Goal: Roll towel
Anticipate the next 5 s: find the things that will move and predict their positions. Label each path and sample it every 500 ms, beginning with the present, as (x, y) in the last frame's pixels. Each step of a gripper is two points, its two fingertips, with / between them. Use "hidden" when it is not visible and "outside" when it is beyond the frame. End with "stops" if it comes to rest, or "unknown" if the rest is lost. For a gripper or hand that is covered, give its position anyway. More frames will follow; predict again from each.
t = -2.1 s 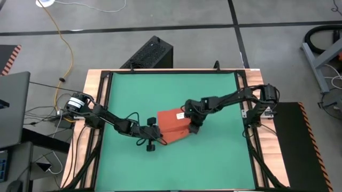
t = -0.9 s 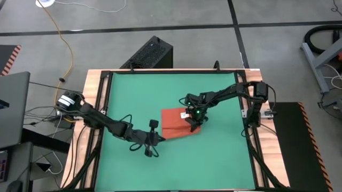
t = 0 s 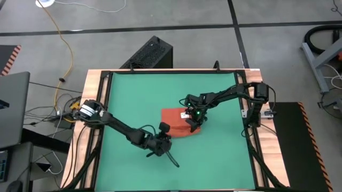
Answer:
robot's left gripper: (172, 138)/(172, 138) (174, 131)/(174, 131) (171, 126)/(171, 126) (166, 126)/(166, 126) (166, 126)/(166, 126) (166, 126)/(166, 126) (166, 127)/(166, 127) (166, 127)/(166, 127) (167, 127)/(167, 127) (171, 127)/(171, 127) (166, 124)/(166, 124)
robot's right gripper: (190, 132)/(191, 132) (190, 132)/(191, 132) (190, 133)/(191, 133) (188, 125)/(189, 124) (192, 124)/(193, 123) (193, 123)/(194, 121) (192, 112)/(194, 108) (192, 120)/(193, 118) (189, 123)/(190, 121) (189, 124)/(189, 122) (187, 124)/(187, 122)

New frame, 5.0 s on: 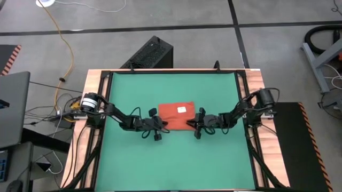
robot's left gripper: (166, 124)/(166, 124) (164, 126)/(164, 126) (165, 126)/(165, 126) (165, 127)/(165, 127) (164, 132)/(164, 132) (163, 135)/(163, 135) (163, 135)/(163, 135) (163, 136)/(163, 136) (158, 139)/(158, 139) (158, 131)/(158, 131) (159, 128)/(159, 128)
robot's right gripper: (187, 124)/(187, 122) (189, 130)/(189, 126) (189, 132)/(189, 123) (190, 125)/(191, 120) (189, 132)/(189, 132) (190, 129)/(191, 129) (189, 129)/(189, 129) (189, 127)/(190, 127) stops

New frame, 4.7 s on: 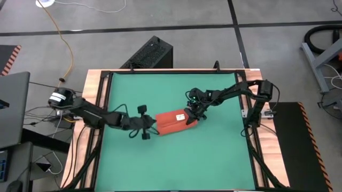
robot's left gripper: (157, 121)/(157, 121) (160, 129)/(160, 129) (159, 135)/(159, 135) stops
robot's right gripper: (189, 125)/(189, 125) (188, 125)/(188, 125) (186, 125)/(188, 125) (183, 118)/(185, 118) (185, 107)/(186, 106) (187, 124)/(187, 120) (188, 128)/(188, 128) (184, 121)/(184, 120) (180, 119)/(180, 118) (185, 128)/(185, 127) (182, 121)/(182, 121)

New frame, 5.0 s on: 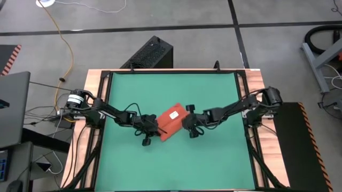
robot's left gripper: (157, 136)/(157, 136) (157, 137)/(157, 137) (154, 136)/(154, 136) (154, 136)/(154, 136) (153, 136)/(153, 136) (153, 128)/(153, 128) (167, 134)/(167, 134) (171, 126)/(171, 126) (165, 126)/(165, 126) stops
robot's right gripper: (182, 121)/(182, 121) (179, 118)/(179, 117) (178, 113)/(178, 113) (179, 110)/(179, 110) (189, 114)/(189, 114) (190, 120)/(190, 120) (190, 120)/(190, 120) (190, 120)/(190, 120) (191, 121)/(191, 120) (189, 116)/(189, 116) (185, 128)/(185, 128)

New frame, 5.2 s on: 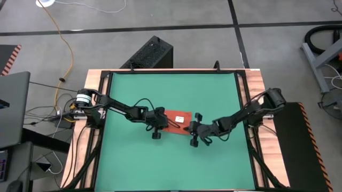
orange towel: (174, 122) (173, 122) (172, 122) (172, 123) (172, 123) (172, 123) (172, 124) (172, 124) (172, 125) (174, 130) (180, 127)
robot's left gripper: (166, 128)/(166, 128) (166, 129)/(166, 129) (170, 130)/(170, 130) (165, 128)/(165, 128) (162, 131)/(162, 131) (162, 133)/(162, 133) (162, 133)/(162, 133) (162, 133)/(162, 133) (161, 137)/(161, 137) (161, 140)/(161, 140) (159, 144)/(159, 144)
robot's right gripper: (184, 129)/(184, 129) (185, 127)/(185, 126) (186, 129)/(186, 128) (186, 129)/(186, 129) (186, 128)/(186, 128) (188, 135)/(187, 131) (184, 138)/(184, 130) (187, 130)/(187, 123) (188, 130)/(188, 129) (190, 138)/(190, 137) (193, 134)/(194, 133)

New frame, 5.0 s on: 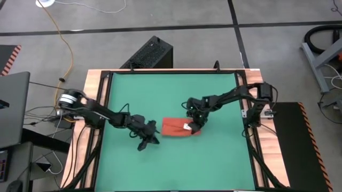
robot's left gripper: (159, 144)/(159, 144) (164, 139)/(164, 139) (168, 132)/(168, 132) (170, 127)/(170, 127) (172, 121)/(172, 121) (167, 127)/(167, 127) (165, 129)/(165, 129) stops
robot's right gripper: (193, 134)/(194, 133) (193, 133)/(194, 133) (193, 134)/(193, 134) (193, 134)/(193, 134) (193, 134)/(193, 133) (192, 133)/(192, 133) (191, 130)/(192, 130) (189, 120)/(191, 119) (194, 118)/(195, 115) (188, 122)/(188, 118) (184, 133)/(183, 128)

